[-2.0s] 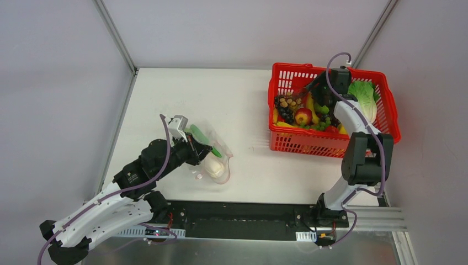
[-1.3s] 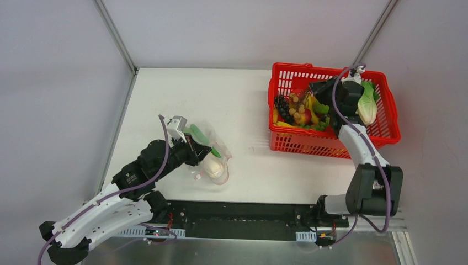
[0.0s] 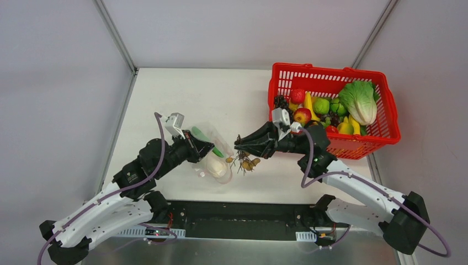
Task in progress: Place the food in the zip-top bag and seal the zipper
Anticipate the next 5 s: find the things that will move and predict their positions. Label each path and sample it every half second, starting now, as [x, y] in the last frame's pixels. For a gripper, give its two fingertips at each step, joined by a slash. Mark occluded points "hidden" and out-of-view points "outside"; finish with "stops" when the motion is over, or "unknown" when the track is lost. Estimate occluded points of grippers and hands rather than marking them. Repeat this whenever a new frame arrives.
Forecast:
brown longan bunch: [243, 159] [225, 157] [227, 153] [228, 151] [227, 150] [226, 150] [223, 150] stops
white radish: [215, 165] [231, 165] [232, 165] [231, 166] [231, 167] stops
slim green cucumber: [208, 143] [219, 147] [220, 148] stops
robot's left gripper: [214, 144]/[214, 144] [223, 136]/[223, 136] [222, 134]/[222, 134] stops
robot's right gripper: [235, 145]/[235, 144] [220, 144]/[220, 142] [224, 132]/[225, 130] [223, 141]/[223, 139] [220, 145]/[220, 144] [221, 148]/[222, 143] [225, 154]/[225, 153] [225, 152]/[225, 152] [223, 153]/[223, 153] [233, 164]/[235, 145] [233, 148]/[240, 146]

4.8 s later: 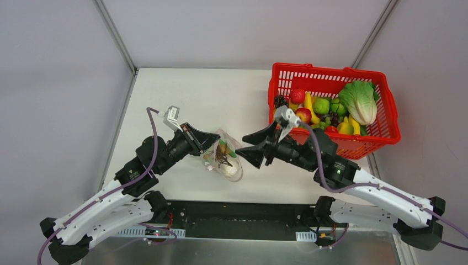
white radish: [227, 167] [227, 167] [227, 166] [227, 166] [227, 166] [231, 165] [234, 159] [236, 156] [236, 155] [238, 154] [232, 160]
robot's left gripper: [219, 135]/[219, 135] [220, 135]/[220, 135] [221, 135]/[221, 135] [221, 135]/[221, 135] [221, 135]/[221, 135] [229, 140]/[229, 140] [231, 138]/[231, 138] [227, 135]/[227, 135] [229, 133]/[229, 133] [228, 133]/[228, 133] [224, 133]/[224, 133]
robot's right gripper: [236, 151]/[242, 140] [232, 159]/[242, 159] [228, 162]/[233, 162] [228, 165]/[234, 165] [231, 168]/[231, 168] [227, 154]/[227, 154] [231, 151]/[233, 150] [238, 143]/[238, 143] [231, 141]/[231, 141] [230, 140]/[241, 134] [264, 113]/[280, 108]

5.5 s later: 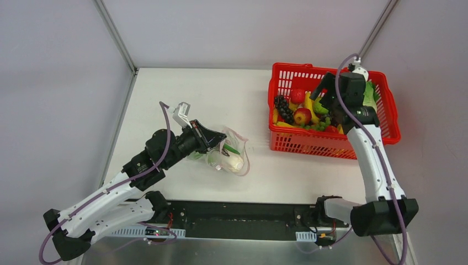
yellow banana bunch: [350, 127] [350, 127] hidden [307, 135] [309, 135] [312, 135] [312, 134] [307, 134] [305, 133] [298, 124] [277, 110]
red plastic basket: [333, 111] [333, 111] [309, 111] [291, 113] stops
napa cabbage: [360, 102] [362, 102] [343, 105] [326, 108] [326, 109] [327, 110] [326, 110] [324, 109] [324, 108] [324, 111] [323, 114]
white radish: [232, 161] [230, 163] [222, 165] [218, 167] stops
red-yellow apple: [303, 116] [301, 117] [285, 116] [269, 116] stops
dark grape bunch: [284, 109] [284, 109] hidden [253, 107] stops
round red fruit: [298, 96] [298, 96] hidden hidden hidden [265, 100] stops
single yellow banana: [311, 108] [311, 108] hidden [280, 108] stops
green apple: [321, 106] hidden hidden hidden hidden [290, 108] [290, 108] [290, 108] [290, 108] [290, 108] hidden
robot's left gripper: [225, 134]/[225, 134] [225, 137]/[225, 137] [219, 140]/[219, 140] stops
robot's right gripper: [313, 92]/[331, 102] [300, 110]/[319, 120] [252, 117]/[272, 116] [238, 110]/[259, 105] [293, 117]/[316, 122] [289, 132]/[308, 138] [278, 113]/[296, 121] [308, 124]/[323, 134] [313, 135]/[319, 139] [304, 117]/[309, 120] [280, 105]/[284, 106]

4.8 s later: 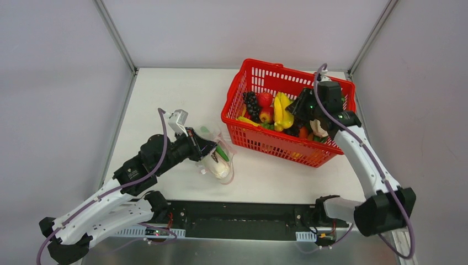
yellow banana bunch: [283, 113] [268, 106] [261, 108] [254, 109] [256, 103] [260, 95] [260, 94] [253, 116] [244, 139] [241, 148] [237, 156]
robot's right gripper: [288, 108]/[292, 110] [272, 99]/[286, 100] [267, 93]/[284, 97] [259, 108]/[272, 113] [257, 120]/[267, 124] [264, 114]/[268, 116] [273, 102]/[277, 103] [260, 132]/[263, 132] [257, 162]/[260, 161] [254, 175]/[258, 174] [252, 165]/[257, 165]

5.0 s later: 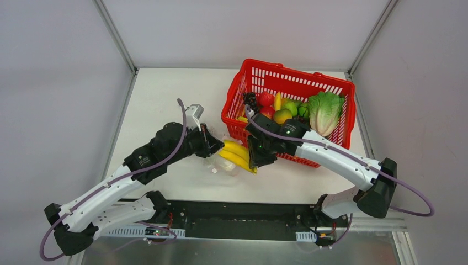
clear zip-top bag: [219, 152] [217, 155] [213, 157] [209, 159] [206, 161] [205, 161] [205, 161] [205, 160] [205, 160] [205, 160] [202, 164]
yellow banana bunch: [237, 156] [233, 154] [227, 155] [221, 155] [214, 156] [215, 154] [216, 154] [216, 154] [217, 154] [217, 154] [208, 158]
robot's right gripper: [252, 166]/[256, 165] [245, 163]/[250, 163] [237, 159]/[242, 157] [238, 155]/[242, 151] [226, 158]/[234, 145] [240, 152]/[250, 146] [236, 165]/[245, 161] [234, 158]/[241, 156] [237, 158]/[242, 157] [237, 157]/[238, 157] [230, 154]/[230, 154]

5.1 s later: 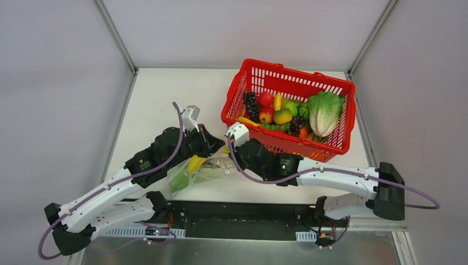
brown longan bunch: [206, 164] [206, 166] [206, 165] [206, 165] [202, 164] [200, 165] [198, 165] stops
yellow banana bunch: [205, 159] [198, 165] [197, 165] [192, 168] [190, 166] stops
robot's left gripper: [225, 142]/[225, 142] [224, 141]/[224, 141] [225, 141]/[225, 141] [225, 142]/[225, 142] [223, 140]/[223, 140] [220, 140]/[220, 140] stops
robot's right gripper: [230, 155]/[230, 154] [221, 161]/[223, 158] [220, 160]/[223, 157] [211, 164]/[214, 161] [207, 163]/[210, 161] [218, 152]/[225, 148] [238, 150]/[246, 142] [265, 110]/[284, 109] [268, 111]/[286, 114] [258, 105]/[277, 105] [261, 109]/[271, 108]

